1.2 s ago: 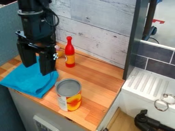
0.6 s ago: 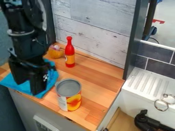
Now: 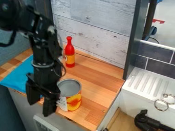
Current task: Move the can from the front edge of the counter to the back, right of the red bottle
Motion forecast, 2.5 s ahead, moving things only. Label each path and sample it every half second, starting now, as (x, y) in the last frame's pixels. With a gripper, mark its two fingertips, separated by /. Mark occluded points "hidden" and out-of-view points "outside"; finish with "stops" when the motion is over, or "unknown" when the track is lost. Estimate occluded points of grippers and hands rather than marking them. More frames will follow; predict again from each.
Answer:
can of peaches: (69, 95) (71, 94) (84, 82) (97, 70) (97, 68) (97, 68)
black robot gripper: (33, 103)/(49, 115) (49, 103)/(65, 113) (68, 89)/(84, 96) (82, 77)/(98, 81) (80, 74)/(95, 79) (54, 59)/(72, 64)

